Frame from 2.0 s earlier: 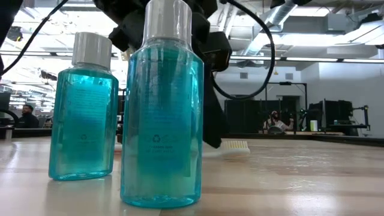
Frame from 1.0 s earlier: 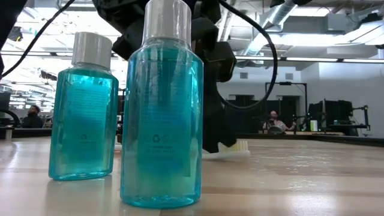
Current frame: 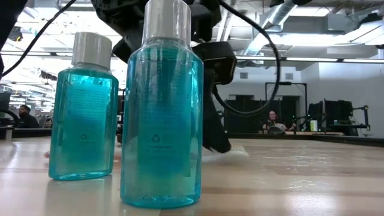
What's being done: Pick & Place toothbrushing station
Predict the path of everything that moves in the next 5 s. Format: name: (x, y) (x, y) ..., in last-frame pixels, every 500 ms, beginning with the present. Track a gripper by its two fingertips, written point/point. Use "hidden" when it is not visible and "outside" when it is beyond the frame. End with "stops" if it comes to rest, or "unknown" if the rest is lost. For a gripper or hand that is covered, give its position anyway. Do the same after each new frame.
orange and white wrapped toothbrush: (151, 154) (201, 83) (198, 38) hidden hidden hidden hidden hidden (123, 104) (91, 116) (60, 128)
robot's left gripper: (216, 166)/(216, 165) (247, 74)/(247, 73) (232, 13)/(232, 13) outside (167, 0)/outside (171, 23)/(171, 23) (173, 30)/(173, 30) (169, 40)/(170, 39) (171, 29)/(178, 16) outside (138, 19)/(143, 3)

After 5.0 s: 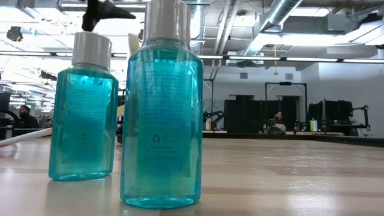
orange and white wrapped toothbrush: (60, 128) (60, 128) (60, 128) (60, 128) (60, 128) (53, 139) (37, 142) (27, 142) (20, 142) (15, 142) (15, 142)
robot's left gripper: (138, 19)/(143, 3) (86, 31)/(90, 16) (70, 104)/(78, 89) (88, 119)/(98, 108) (96, 129)/(106, 119) (93, 127)/(96, 124) (61, 130)/(62, 129) (26, 150)/(34, 138) (24, 121)/(32, 110) (13, 126)/(8, 121) (31, 141)/(21, 140)

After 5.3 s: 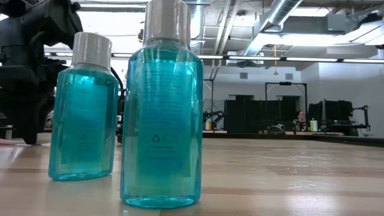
orange and white wrapped toothbrush: (15, 142) (48, 110) (114, 62) (140, 57) hidden hidden hidden hidden hidden hidden hidden
robot's left gripper: (28, 153)/(21, 153) (87, 105)/(87, 104) (126, 13)/(126, 13) (143, 10)/(143, 9) (163, 19)/(163, 19) (159, 23)/(159, 23) (159, 36)/(159, 35) (161, 51)/(161, 51) (162, 52)/(165, 46) (157, 35)/(163, 20) (159, 43)/(164, 26)

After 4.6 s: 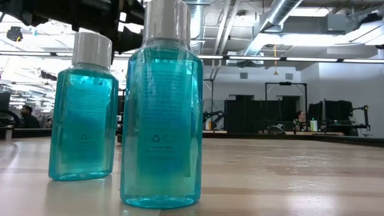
blue mouthwash bottle: (85, 110) (85, 110) (85, 110) (85, 110) (85, 110) (85, 110) (85, 110) (85, 110) (85, 110) (86, 109) (90, 120)
robot's left gripper: (158, 40)/(164, 25) (159, 33)/(163, 13) outside (132, 6)/outside (116, 24)/(117, 1) (96, 50)/(97, 18) (95, 47)/outside (109, 42)/outside (91, 63)/(94, 10) (79, 58)/outside (109, 107)/(121, 49)

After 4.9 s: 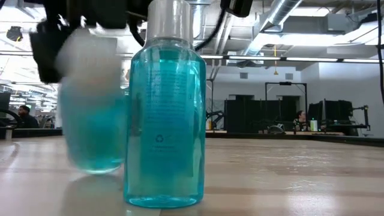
blue mouthwash bottle: (94, 106) (74, 176) (74, 176) (74, 176) (74, 176) (74, 176) (74, 176) (74, 176) (84, 142) (130, 17) hidden
blue mouthwash bottle: (166, 110) (166, 110) (166, 110) (166, 110) (166, 110) (166, 110) (172, 111) (184, 112) (194, 123) (209, 163) (209, 164)
robot's left gripper: (102, 93)/(110, 28) (65, 107)/(70, 74) (128, 82)/(100, 54) (95, 101)/(34, 98) (57, 14)/outside (33, 137)/outside (122, 107)/(2, 118) (99, 172)/outside (97, 194)/(41, 207) outside outside

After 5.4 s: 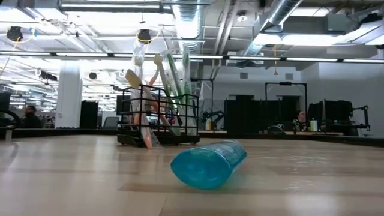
blue mouthwash bottle: hidden hidden hidden (176, 44) (179, 69) (176, 63) (173, 58) (174, 68) (177, 86) (159, 115) (148, 131)
robot's left gripper: outside outside (171, 9)/(172, 2) (181, 35)/(184, 29) (185, 58)/(189, 54) (183, 52)/(187, 48) (183, 34)/(187, 31) (179, 48)/(184, 46) (182, 67)/(187, 66) (187, 67)/(200, 61) outside

